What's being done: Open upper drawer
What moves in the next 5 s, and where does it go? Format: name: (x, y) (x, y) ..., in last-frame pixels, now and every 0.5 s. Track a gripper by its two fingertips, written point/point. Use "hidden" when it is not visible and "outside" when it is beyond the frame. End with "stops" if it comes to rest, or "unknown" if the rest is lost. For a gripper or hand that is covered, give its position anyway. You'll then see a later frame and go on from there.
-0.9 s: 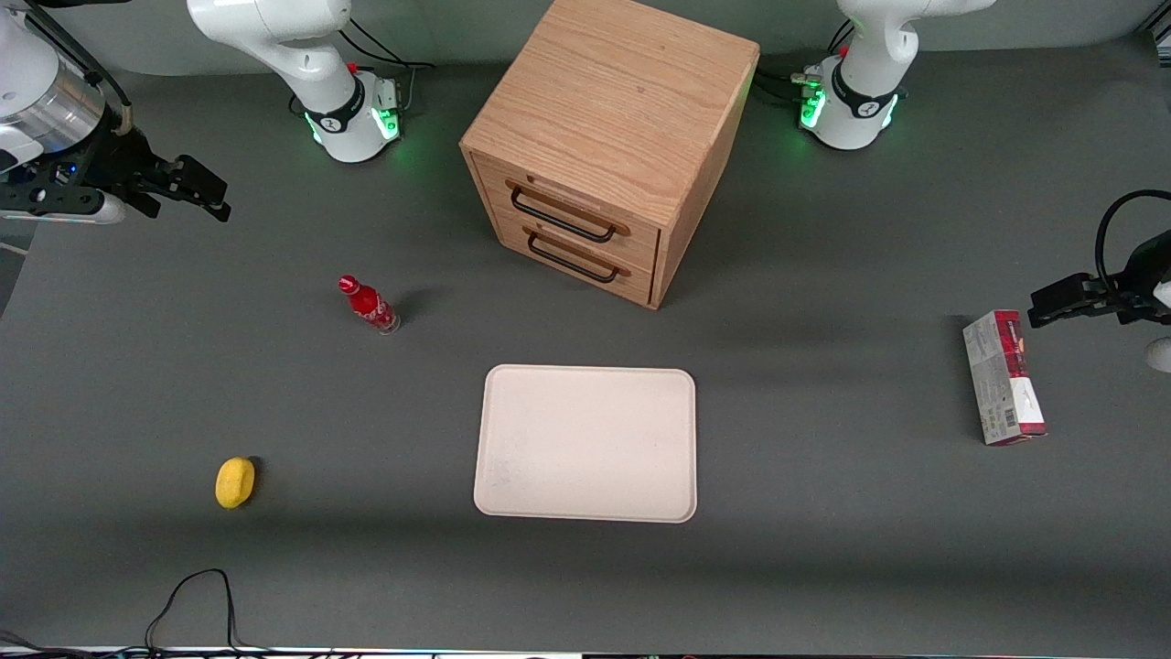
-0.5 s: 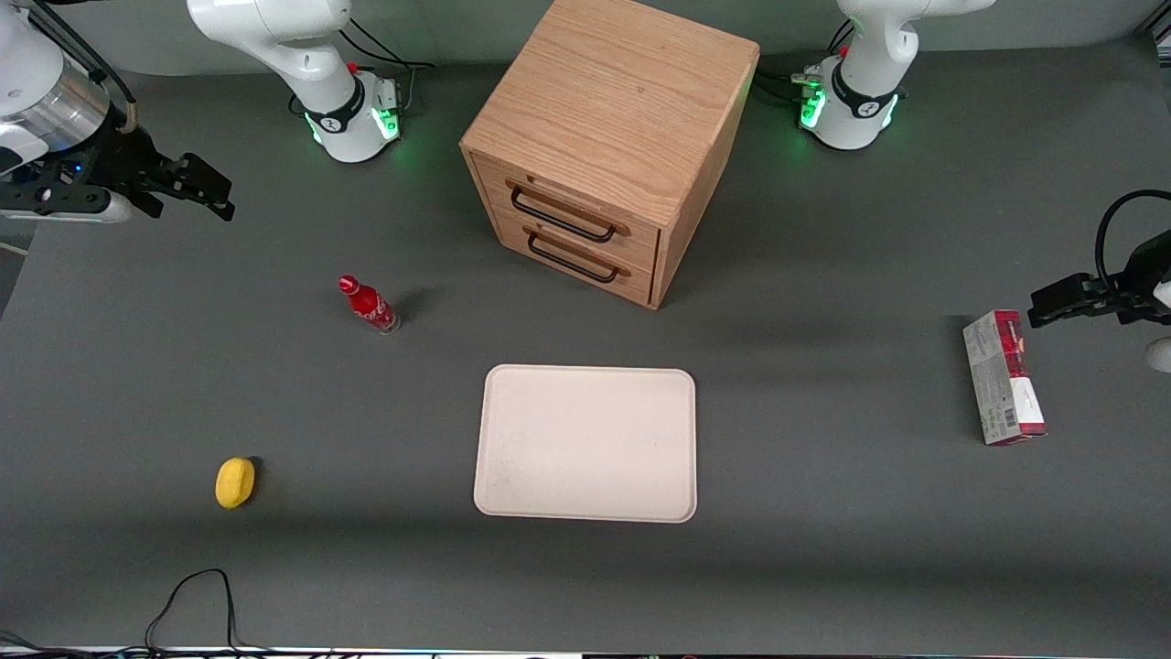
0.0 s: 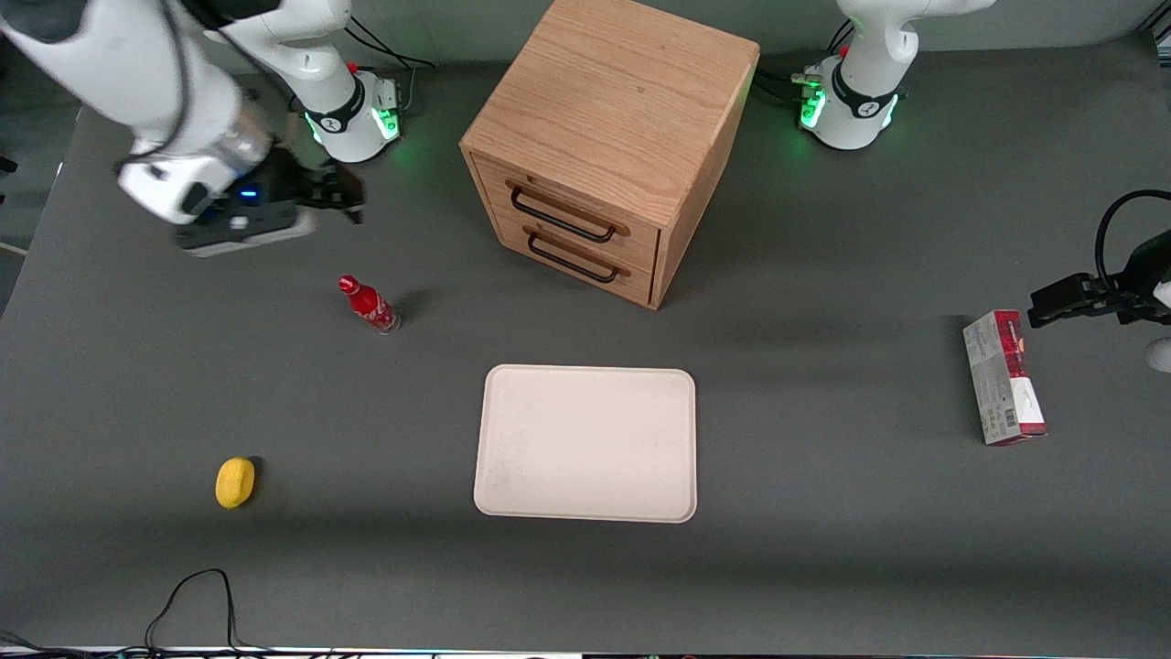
upper wooden drawer with black handle: (595, 156) (595, 156) (595, 156) (595, 156) (595, 156) (595, 156) (584, 177) (560, 222) (541, 255) (537, 263) (525, 282)
left gripper: (359, 220)/(360, 189) (503, 180)/(483, 146) (530, 194)/(508, 166) (557, 208)/(534, 185) (570, 217)/(548, 199) (569, 219)/(551, 205) (552, 243)/(535, 232) (514, 292)/(498, 283) (484, 327)/(467, 318) (472, 337)/(453, 326) (412, 351)/(390, 335)

